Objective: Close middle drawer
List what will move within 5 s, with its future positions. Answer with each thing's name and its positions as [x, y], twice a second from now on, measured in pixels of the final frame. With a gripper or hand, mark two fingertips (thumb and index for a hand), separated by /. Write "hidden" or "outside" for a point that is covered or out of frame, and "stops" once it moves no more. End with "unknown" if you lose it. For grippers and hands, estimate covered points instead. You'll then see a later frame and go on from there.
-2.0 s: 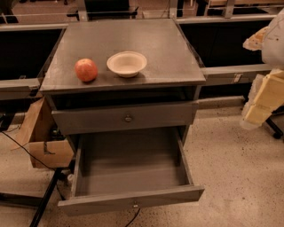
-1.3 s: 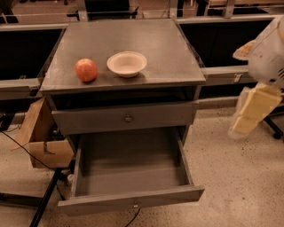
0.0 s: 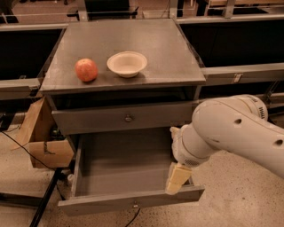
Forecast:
robot gripper: [170, 192]/[172, 129] [170, 190]/[172, 130] [171, 190]/[173, 134] [173, 196]/[174, 144] [174, 202]/[175, 153] [170, 200]/[168, 155] [167, 197]/[161, 158] [167, 198]/[161, 163] [166, 197]/[163, 163] stops

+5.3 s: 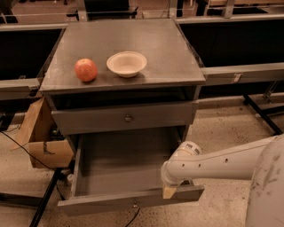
robot gripper: [166, 198]/[164, 165] [166, 198]/[164, 166] [166, 198]/[165, 168] [165, 198]/[165, 168] [165, 198]/[164, 168] [164, 199]/[161, 169] [164, 192]/[164, 163] [166, 182]/[169, 158] [172, 180]/[175, 162] [181, 191]/[186, 174] [187, 198]/[194, 183]

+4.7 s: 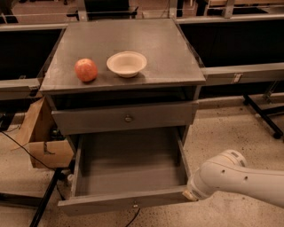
robot gripper: [184, 194]/[189, 178] [189, 201]/[196, 185] [188, 200]/[196, 187] [186, 197]/[194, 186] [186, 197]/[194, 186] [186, 197]/[194, 186] [185, 196]/[193, 185] [185, 194]/[193, 184] [184, 193]/[192, 183] [182, 192]/[191, 182] [182, 191]/[190, 181]

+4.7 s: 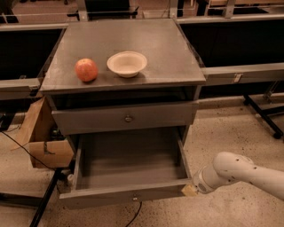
gray wooden drawer: [130, 167] [130, 167] [130, 166] [130, 166] [130, 165] [130, 164] [130, 164] [130, 163] stops
robot gripper: [182, 192]/[191, 182] [181, 190]/[190, 180] [180, 189]/[189, 179] [179, 188]/[188, 178] [179, 186]/[187, 177] [178, 185]/[187, 175] [177, 183]/[186, 173] [176, 181]/[185, 172] [174, 180]/[183, 170] stops
human hand: outside outside outside outside outside outside outside outside outside [3, 221]/[15, 218] [4, 220]/[18, 223]

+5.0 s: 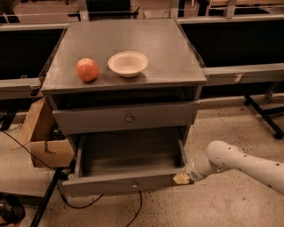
black handheld controller: [11, 209] [16, 209] [20, 209] hidden hidden hidden hidden hidden hidden hidden hidden
robot gripper: [173, 179]/[182, 169] [173, 178]/[182, 168] [173, 178]/[182, 168] [172, 178]/[182, 167] [173, 178]/[182, 168] [173, 178]/[182, 168] [172, 179]/[182, 168] [172, 178]/[182, 168] [172, 177]/[181, 167] [171, 174]/[180, 165] [170, 171]/[180, 162]
human hand: [4, 220]/[18, 223] [8, 219]/[21, 224] [12, 217]/[24, 224] outside outside outside outside outside outside outside outside

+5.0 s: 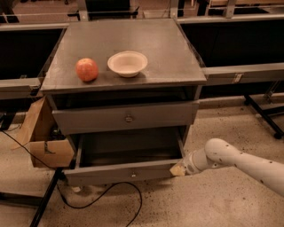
gray wooden drawer: [130, 156] [130, 155] [130, 155] [130, 154] [130, 154] [130, 154] [130, 153] [129, 153] [129, 152] stops
robot gripper: [170, 171]/[180, 162] [170, 169]/[179, 160] [169, 168]/[178, 159] [169, 167]/[178, 158] [169, 165]/[177, 157] [167, 166]/[176, 158] [167, 166]/[176, 158] [166, 165]/[175, 157] [165, 163]/[174, 155] [164, 161]/[173, 153] [162, 158]/[172, 151]

